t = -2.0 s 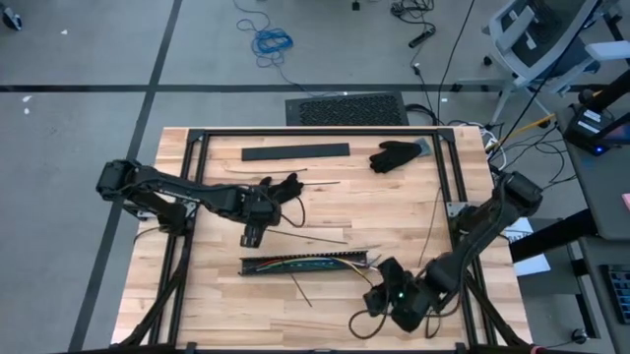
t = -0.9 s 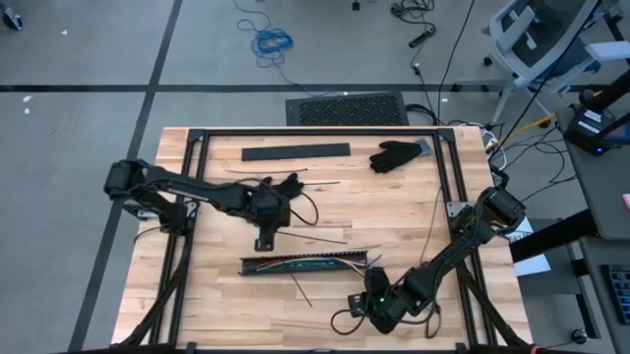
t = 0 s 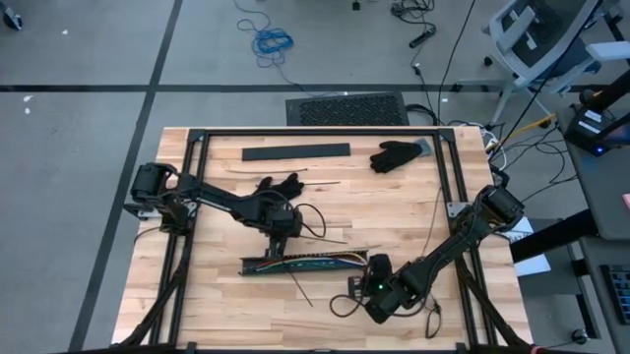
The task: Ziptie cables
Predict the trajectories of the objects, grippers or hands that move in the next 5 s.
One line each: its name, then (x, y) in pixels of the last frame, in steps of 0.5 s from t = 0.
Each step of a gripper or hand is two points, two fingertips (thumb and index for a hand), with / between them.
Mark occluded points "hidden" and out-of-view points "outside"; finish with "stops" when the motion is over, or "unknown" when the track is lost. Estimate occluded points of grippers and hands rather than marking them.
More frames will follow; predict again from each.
robot's right gripper: (360, 283)/(360, 283) (359, 283)/(359, 283) (370, 300)/(374, 299) (375, 263)/(387, 255) (361, 269)/(371, 259) (359, 275)/(369, 264) (362, 272)/(371, 264) (369, 272)/(369, 272) (371, 265)/(371, 265) (372, 253)/(373, 253) (374, 247)/(382, 240)

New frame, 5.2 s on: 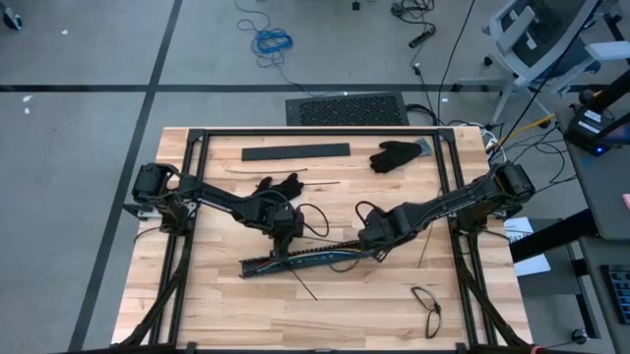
black zip tie: (297, 276) (297, 276) (297, 276) (297, 276) (294, 276) (282, 273) stops
robot's left gripper: (291, 240)/(291, 240) (294, 218)/(294, 218) (262, 228)/(263, 231) (249, 251)/(251, 262) (255, 256)/(257, 267) (249, 237)/(248, 248) (250, 242)/(249, 253) (243, 217)/(242, 229) (240, 168)/(242, 180) (235, 149)/(239, 160) (213, 134)/(221, 144)
robot's right gripper: (383, 240)/(391, 231) (408, 218)/(415, 213) (399, 223)/(409, 218) (395, 226)/(405, 219) (394, 226)/(405, 220) (393, 226)/(404, 220) (392, 228)/(402, 221) (391, 228)/(401, 222) (361, 184)/(370, 179) (323, 118)/(331, 106) (329, 138)/(335, 127)

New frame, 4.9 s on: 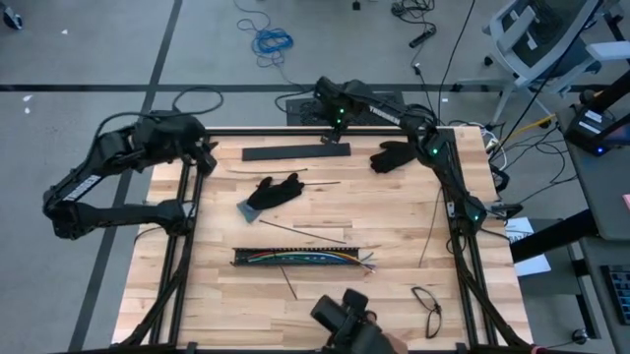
flat black duct cover: (296, 151) (296, 151) (296, 151) (296, 151) (296, 152) (296, 152) (296, 154) (317, 169) (325, 176) stops
human hand: (371, 339)/(374, 320) (352, 347)/(361, 333) (349, 348)/(358, 336) (347, 336)/(355, 322) outside outside outside outside outside outside outside
robot's left gripper: (214, 137)/(222, 147) (217, 134)/(225, 143) (223, 138)/(231, 147) (223, 140)/(231, 148) (223, 140)/(231, 148) (224, 141)/(232, 149) (224, 143)/(232, 151) (224, 150)/(232, 158) (224, 154)/(231, 162) stops
robot's right gripper: (332, 136)/(338, 125) (322, 150)/(327, 138) (332, 160)/(336, 148) (328, 141)/(332, 128) (324, 138)/(331, 127) (327, 141)/(336, 134) (321, 150)/(331, 144) (345, 169)/(353, 161) (354, 178)/(362, 169) (353, 157)/(361, 146) (357, 166)/(363, 154)

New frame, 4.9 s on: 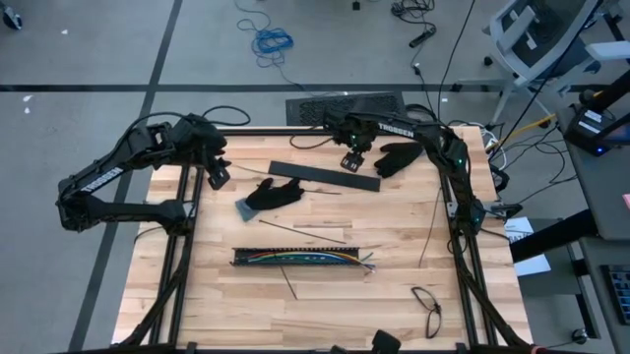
flat black duct cover: (325, 176) (325, 176) (325, 176) (325, 176) (325, 176) (325, 176) (325, 176) (325, 177) (325, 178) (330, 180) (339, 185)
robot's left gripper: (223, 153)/(229, 163) (225, 152)/(231, 161) (225, 151)/(232, 160) (225, 152)/(232, 160) (216, 146)/(224, 154) (212, 143)/(220, 152) stops
robot's right gripper: (361, 159)/(368, 147) (351, 178)/(355, 162) (361, 190)/(366, 173) (323, 179)/(329, 163) (300, 178)/(306, 163) (304, 178)/(312, 163) (325, 182)/(332, 166) (345, 189)/(352, 173) (343, 188)/(348, 174) (349, 188)/(353, 178) (376, 202)/(380, 191)

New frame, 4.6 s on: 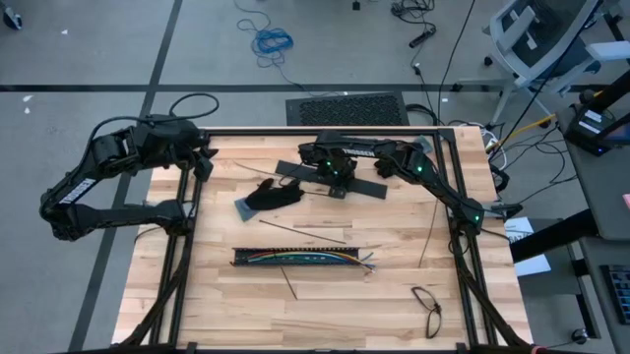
flat black duct cover: (331, 180) (341, 186) (352, 192) (362, 198) (362, 198) (363, 198) (374, 204) (382, 213) (379, 213) stops
black work glove: (269, 198) (274, 199) (280, 201) (285, 203) stops
black zip tie: (304, 192) (308, 200) (313, 207) (317, 215) stops
black zip tie: (430, 227) (430, 227) (430, 227) (430, 227) (430, 227) (430, 227) (432, 228) (442, 230) stops
robot's right gripper: (350, 188)/(354, 178) (382, 205)/(386, 194) (374, 202)/(383, 183) (339, 194)/(354, 181) (334, 195)/(346, 179) (340, 196)/(349, 183) (353, 202)/(358, 191) (362, 214)/(366, 202) (356, 214)/(360, 201) (345, 217)/(350, 201) (331, 212)/(337, 197)

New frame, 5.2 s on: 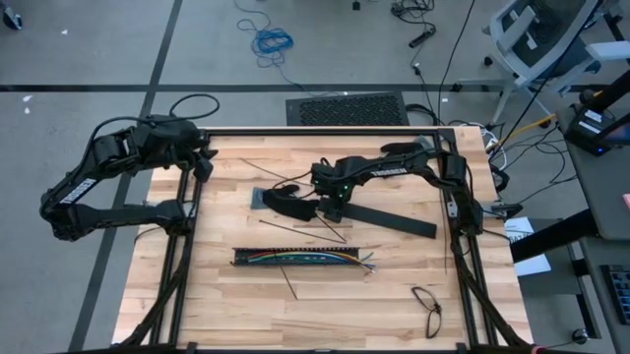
robot's right gripper: (333, 214)/(339, 198) (337, 214)/(342, 201) (338, 212)/(342, 201) (343, 210)/(347, 199) (342, 203)/(344, 198) (339, 208)/(345, 194) (338, 211)/(345, 195) (339, 209)/(346, 195) (340, 207)/(345, 196) (340, 207)/(345, 196) (333, 202)/(337, 191)

